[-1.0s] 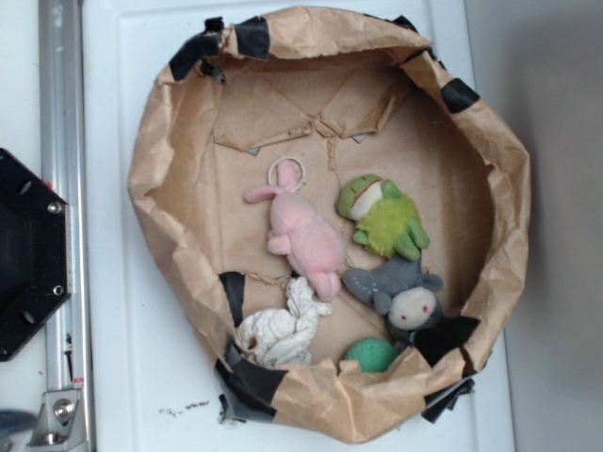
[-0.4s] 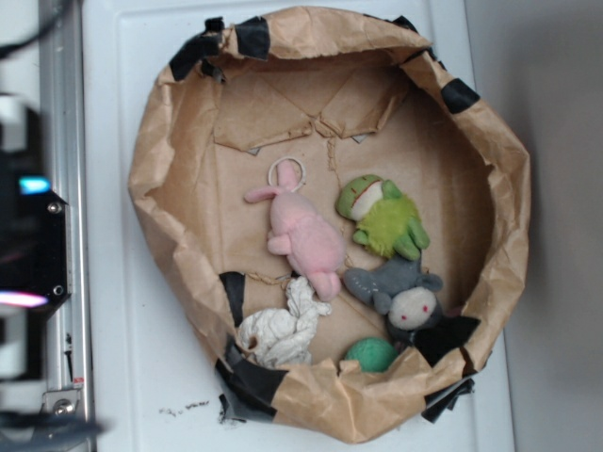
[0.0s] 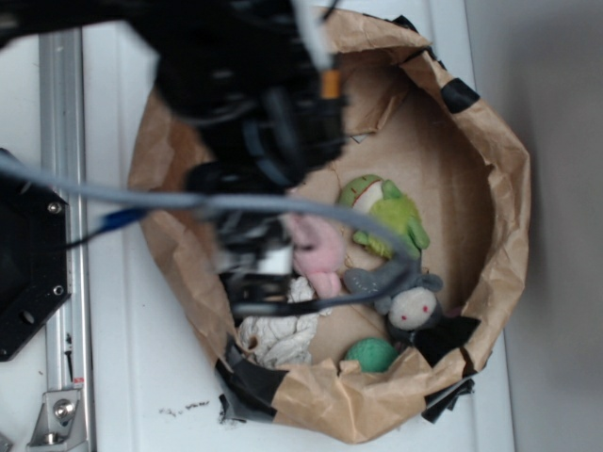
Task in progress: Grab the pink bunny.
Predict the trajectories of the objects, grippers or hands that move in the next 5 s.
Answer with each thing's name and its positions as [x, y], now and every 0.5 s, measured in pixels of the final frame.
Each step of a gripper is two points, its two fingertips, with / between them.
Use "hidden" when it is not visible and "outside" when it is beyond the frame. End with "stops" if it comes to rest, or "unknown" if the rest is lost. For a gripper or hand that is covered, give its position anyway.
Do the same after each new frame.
pink plush bunny: [302, 234] [296, 241] [286, 251] [291, 249] [298, 246] [301, 245] [301, 245] [302, 245] [303, 245] [343, 223] [358, 188]
green plush frog: [383, 217] [383, 217] [383, 217] [383, 217] [383, 217] [383, 217] [383, 217] [384, 217] [385, 218] [401, 206] [388, 213]
gray plush animal: [399, 298] [399, 298] [399, 298] [399, 298] [399, 298] [399, 298] [399, 298] [399, 298] [399, 298] [421, 287] [394, 298]
green ball: [370, 361] hidden hidden [370, 361] [370, 361] [370, 361] [370, 361] [370, 361] [370, 361] [353, 357] [343, 352]
robot's right gripper: [300, 165]/[289, 274] [315, 202]/[284, 282] [252, 230]/[206, 300] [284, 237]/[254, 297] [362, 186]/[359, 222] [420, 157]/[415, 211] [347, 210]/[310, 288] [305, 241]/[258, 312] [316, 248]/[275, 311] [347, 234]/[320, 292] [351, 194]/[331, 265]

